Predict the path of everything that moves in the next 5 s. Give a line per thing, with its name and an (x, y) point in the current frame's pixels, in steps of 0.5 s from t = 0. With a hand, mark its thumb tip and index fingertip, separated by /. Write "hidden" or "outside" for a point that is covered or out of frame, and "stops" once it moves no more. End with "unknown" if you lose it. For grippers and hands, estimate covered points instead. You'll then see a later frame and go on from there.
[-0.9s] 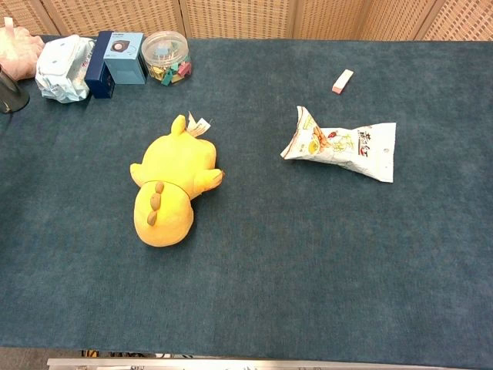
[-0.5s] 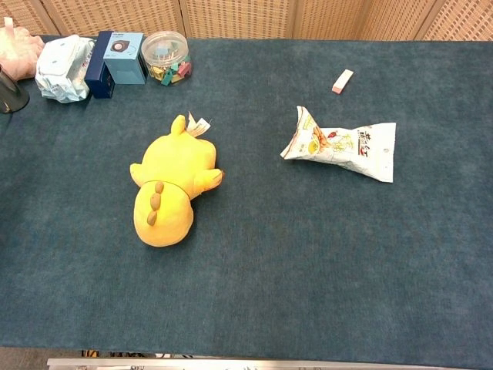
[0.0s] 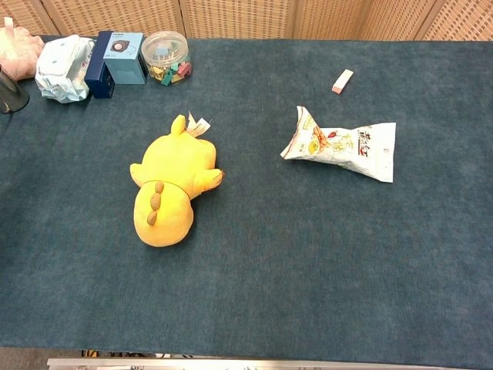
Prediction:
left robot hand: outside (56, 163)/(65, 72) (113, 139)/(133, 85) (167, 123)/(187, 90) (201, 140)/(217, 106) (208, 152)/(218, 119) (207, 143)/(215, 112) (214, 140)/(221, 109) (221, 140)/(224, 110) (216, 131)/(219, 102) (220, 134)/(223, 105)

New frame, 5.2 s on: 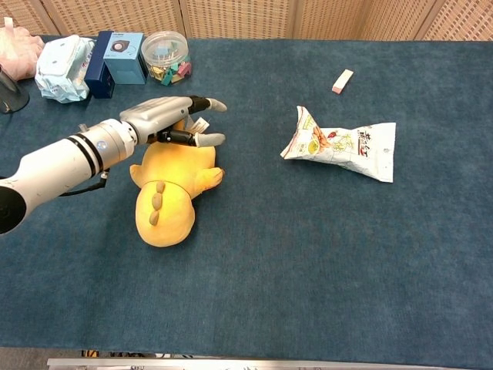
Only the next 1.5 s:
left robot hand: (224, 139)/(226, 109) (201, 128)/(201, 100) (130, 122)/(125, 62) (26, 137)/(8, 55)

